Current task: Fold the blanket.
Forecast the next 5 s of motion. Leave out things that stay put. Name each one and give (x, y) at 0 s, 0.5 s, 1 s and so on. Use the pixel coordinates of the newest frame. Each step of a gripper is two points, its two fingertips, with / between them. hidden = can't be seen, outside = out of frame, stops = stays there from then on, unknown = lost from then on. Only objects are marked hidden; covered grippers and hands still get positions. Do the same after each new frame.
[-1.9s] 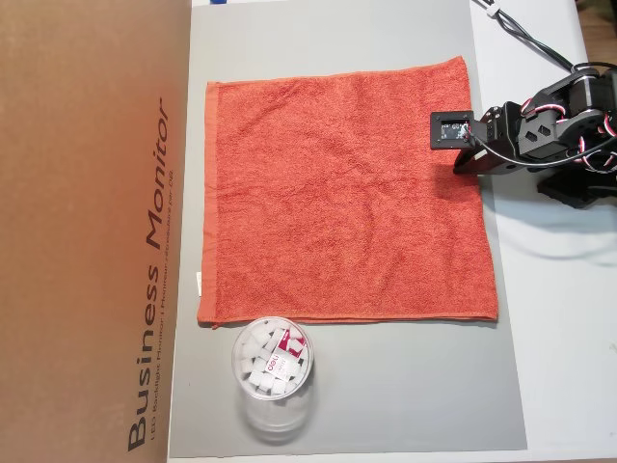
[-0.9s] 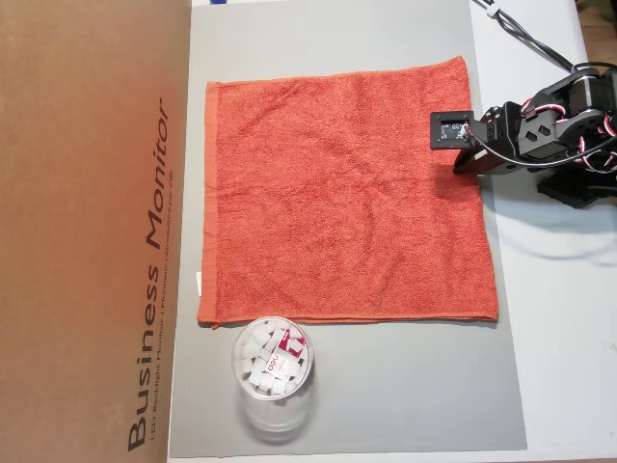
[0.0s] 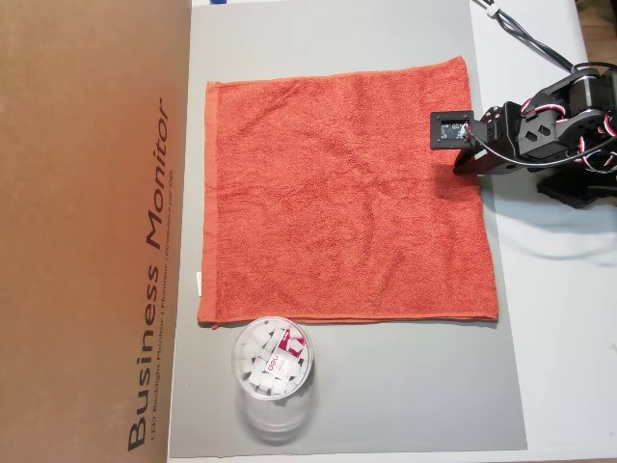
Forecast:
gripper: (452, 167)/(452, 167) (449, 152)/(449, 152) (453, 130)/(453, 130) (488, 126)/(488, 126) (505, 167)/(505, 167) (520, 209)/(520, 209) (526, 234)/(504, 223) (537, 251)/(507, 244) (531, 289)/(502, 284) (517, 302)/(488, 298) (506, 309)/(479, 305)

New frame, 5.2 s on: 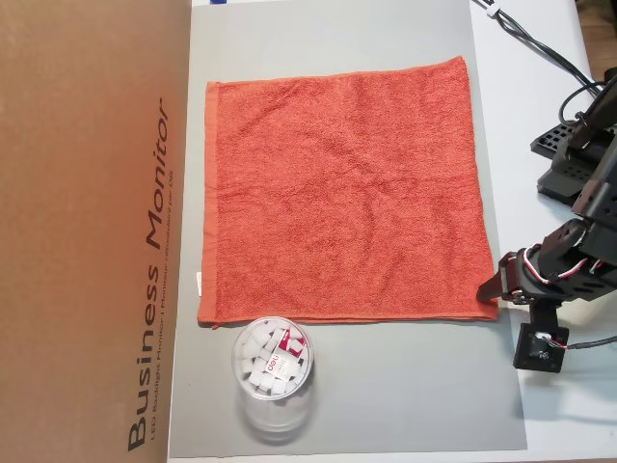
orange-red towel: (345, 197) (345, 197) (345, 197) (345, 197) (347, 198) (351, 199) (351, 197) (350, 197) (344, 196) (339, 191) (329, 184)
gripper: (510, 309)/(482, 306) (506, 318)/(479, 315) (497, 314)/(471, 310) (491, 316)/(465, 312) (489, 317)/(466, 314) (484, 317)/(481, 316) (470, 308)/(469, 308) (458, 307)/(457, 307) (451, 281)/(450, 280) (431, 242)/(430, 241) (403, 197)/(402, 196)

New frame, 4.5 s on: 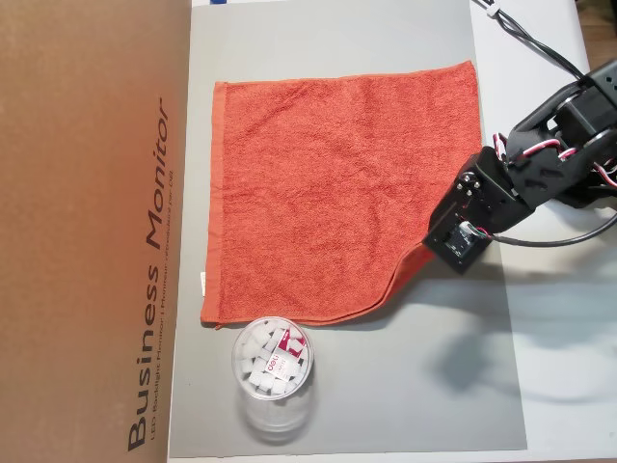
orange-red towel: (339, 191) (329, 184) (319, 178) (307, 167) (300, 150) (287, 129) stops
gripper: (431, 242)/(430, 241) (403, 197)/(402, 196) (359, 152)/(359, 150) (311, 105)/(311, 103) (266, 50)/(266, 48) (238, 11)/(238, 9) (223, 29)/(223, 28) (221, 26)/(222, 24) (230, 35)/(230, 34) (227, 40)/(227, 39) (225, 39)/(232, 24)

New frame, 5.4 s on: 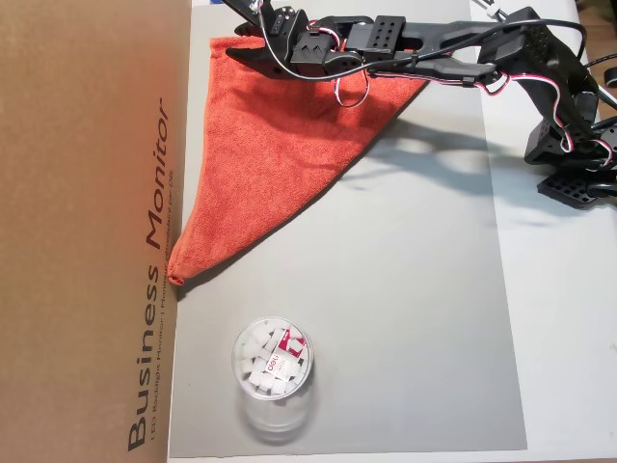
gripper: (223, 45)/(230, 29) (235, 44)/(243, 28) (262, 17)/(273, 5) outside outside outside outside (458, 16)/(470, 28) (459, 32)/(471, 45) (446, 30)/(458, 43) (438, 37)/(450, 49)

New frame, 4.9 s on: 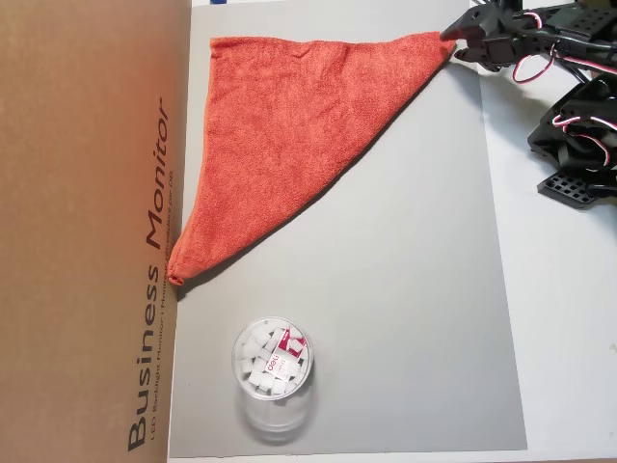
orange-red towel: (284, 129) (284, 129) (284, 129) (284, 129) (286, 129) (297, 125) (312, 121) (312, 121) (308, 119) stops
gripper: (439, 34)/(451, 46) (430, 56)/(443, 66) (422, 51)/(435, 60) (420, 51)/(421, 51) (425, 41)/(426, 41) (439, 48)/(439, 48) (458, 43)/(459, 43) (443, 30)/(443, 30) (415, 9)/(415, 9) outside outside

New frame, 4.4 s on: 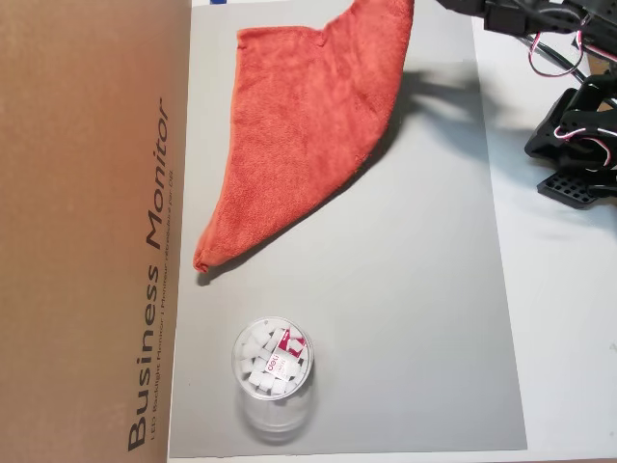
orange-red towel: (303, 117) (307, 117) (310, 118) (314, 119) (308, 132) (306, 139) (301, 150) (296, 152) (296, 153) (290, 162) (289, 170)
gripper: outside outside outside outside (313, 6)/(314, 5) (264, 65)/(264, 64) (240, 133)/(240, 132) (240, 197)/(240, 196) (238, 217)/(238, 216) (239, 256)/(238, 255) (241, 258)/(240, 258)

